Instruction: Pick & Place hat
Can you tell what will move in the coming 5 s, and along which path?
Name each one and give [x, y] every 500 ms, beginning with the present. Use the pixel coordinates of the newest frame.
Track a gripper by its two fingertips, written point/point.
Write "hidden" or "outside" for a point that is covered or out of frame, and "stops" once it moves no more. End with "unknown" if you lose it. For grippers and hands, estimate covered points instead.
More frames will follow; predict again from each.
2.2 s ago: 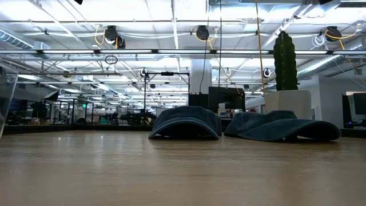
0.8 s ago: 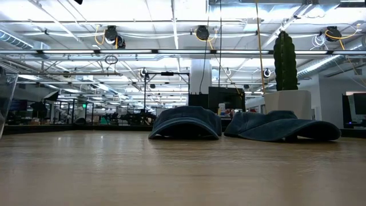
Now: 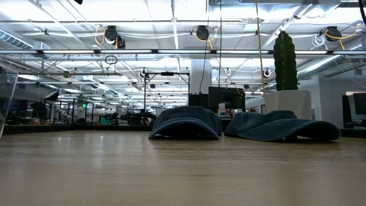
robot's right gripper: outside outside outside outside outside outside outside outside outside outside [331, 17]/[331, 17]

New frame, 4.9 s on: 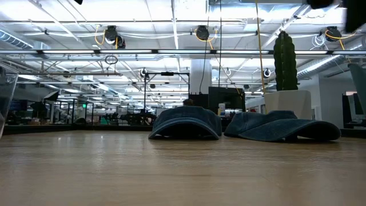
robot's left gripper: outside outside outside outside [169, 34]/[170, 33] [170, 83]/[172, 79] [178, 109]/[176, 109] [177, 109]/[176, 110] [177, 109]/[177, 110] [171, 114]/[172, 114] [166, 117]/[168, 117]
robot's right gripper: [349, 20]/[349, 20] outside outside [244, 20]/[244, 22] [236, 36]/[237, 37] [237, 30]/[237, 31] stops

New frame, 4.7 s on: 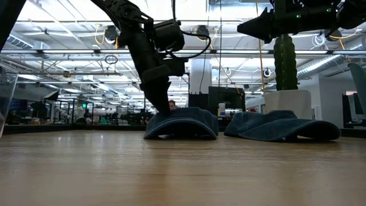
dark blue baseball cap: [182, 123] [182, 124] [180, 125] [179, 122] [181, 101] [176, 76] [178, 61] [181, 57] stops
robot's left gripper: [168, 116]/[169, 116] [167, 117]/[168, 117] [165, 119]/[165, 119] [162, 131]/[162, 131] [173, 86]/[173, 86] [171, 52]/[171, 52] [173, 37]/[173, 38] [175, 35]/[175, 35] [175, 34]/[175, 35] [175, 33]/[175, 33] [175, 31]/[175, 31]
robot's right gripper: [237, 27]/[237, 29] [237, 27]/[237, 29] [237, 27]/[237, 29] [237, 27]/[237, 29] [236, 30]/[236, 31] [236, 34]/[238, 35] [235, 38]/[237, 40] [211, 30]/[213, 38] [203, 34]/[202, 46] [199, 47]/[199, 57] [200, 39]/[198, 51]

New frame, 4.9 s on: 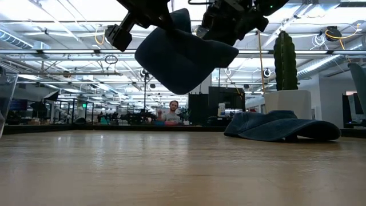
dark blue baseball cap: [182, 55] [181, 57] [181, 57] [185, 56] [193, 58] [201, 60] [226, 36] hidden hidden hidden hidden
robot's left gripper: [175, 31]/[175, 31] [175, 32]/[175, 33] [176, 32]/[176, 32] [178, 31]/[177, 32] [180, 29]/[179, 34] [176, 30]/[183, 41] [174, 54]/[183, 62] [156, 19]/[164, 14] outside [146, 17]/[146, 2] [148, 13]/outside
robot's right gripper: [201, 42]/[199, 54] [196, 30]/[192, 43] [192, 38]/[190, 47] [191, 42]/[191, 43] [193, 43]/[193, 43] [201, 31]/[201, 31] outside outside outside outside outside

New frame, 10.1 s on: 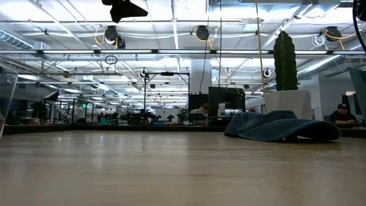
robot's right gripper: outside outside outside outside outside outside outside [243, 65]/[243, 71] [234, 87]/[236, 91] [254, 115]/[257, 117] [246, 111]/[249, 116]

